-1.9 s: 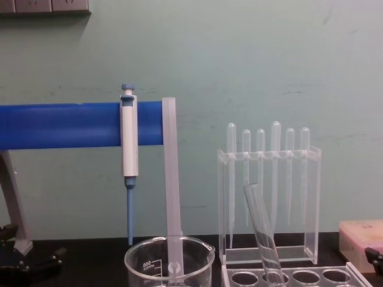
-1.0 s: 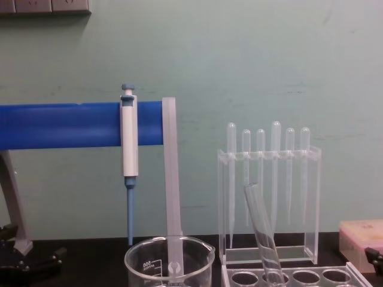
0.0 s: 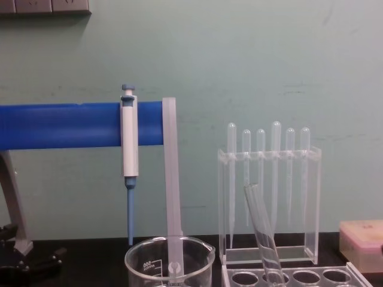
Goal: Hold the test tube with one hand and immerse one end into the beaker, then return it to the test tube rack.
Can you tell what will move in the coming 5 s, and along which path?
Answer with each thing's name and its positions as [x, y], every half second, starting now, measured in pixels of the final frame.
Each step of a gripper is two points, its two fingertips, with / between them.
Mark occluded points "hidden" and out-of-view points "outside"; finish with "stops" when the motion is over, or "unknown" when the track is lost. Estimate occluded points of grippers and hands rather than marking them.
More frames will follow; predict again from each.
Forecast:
glass test tube: [269, 257] [269, 257] [269, 257] [269, 257] [269, 257] [276, 230] [284, 192] [284, 157] stops
robot's right gripper: outside [363, 261]/outside [276, 238]/[306, 208] [238, 237]/[268, 212] [241, 233]/[258, 219] [250, 211]/[258, 206] [264, 151]/[272, 148] [263, 112]/[272, 109] stops

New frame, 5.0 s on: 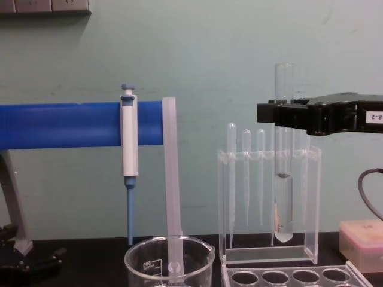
glass test tube: [284, 154] [284, 154] [284, 154] [283, 152] [282, 151] [221, 128] [188, 157] [177, 193] [173, 218] [172, 232] [170, 242]
robot's right gripper: [263, 114]/[271, 111] [263, 114]/[271, 111] [263, 114]/[271, 111] [263, 114]/[271, 111] [262, 111]/[270, 108] [198, 82]/[208, 79] [162, 116]/[173, 112] [156, 155]/[166, 151] [153, 182]/[162, 176] [154, 196]/[164, 190] [149, 206]/[160, 200]

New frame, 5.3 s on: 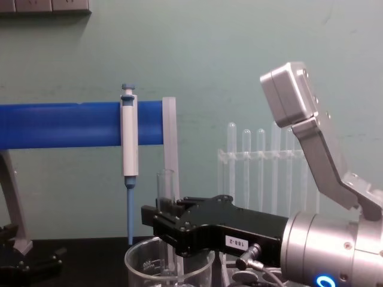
glass test tube: [168, 248] [170, 253] stops
robot's right gripper: [148, 215]/[159, 208] [150, 223]/[161, 217] stops

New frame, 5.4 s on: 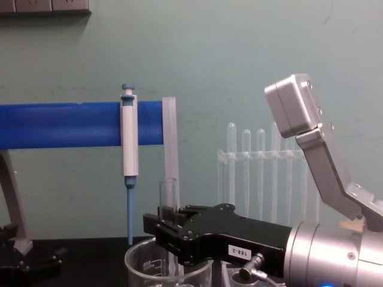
glass test tube: [171, 255] [171, 255] [171, 255] [171, 255] [171, 255] [170, 249] [168, 208] [189, 120] [250, 125] [273, 148] [275, 156]
robot's right gripper: [150, 222]/[160, 216] [150, 222]/[160, 216] [150, 222]/[160, 216] [150, 222]/[160, 216] [150, 222]/[160, 216] [150, 222]/[160, 216] [145, 168]/[155, 162] [166, 74]/[177, 72] [242, 89]/[252, 85] [251, 110]/[261, 106] [250, 110]/[260, 106]

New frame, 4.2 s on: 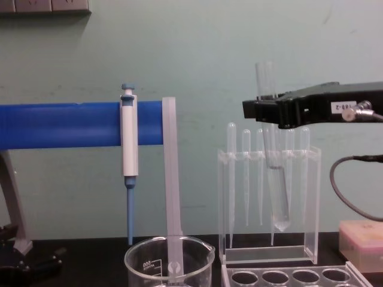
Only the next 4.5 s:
glass test tube: [273, 148] [273, 148] [277, 163] [279, 190] [277, 209] [276, 230] [274, 249] [267, 257] stops
robot's right gripper: [250, 110]/[260, 106] [250, 110]/[261, 106] [252, 116]/[262, 112] [257, 152]/[268, 148] [255, 168]/[266, 165] [257, 189]/[268, 185] [250, 218]/[260, 212] [237, 225]/[258, 210] [336, 150]/outside outside

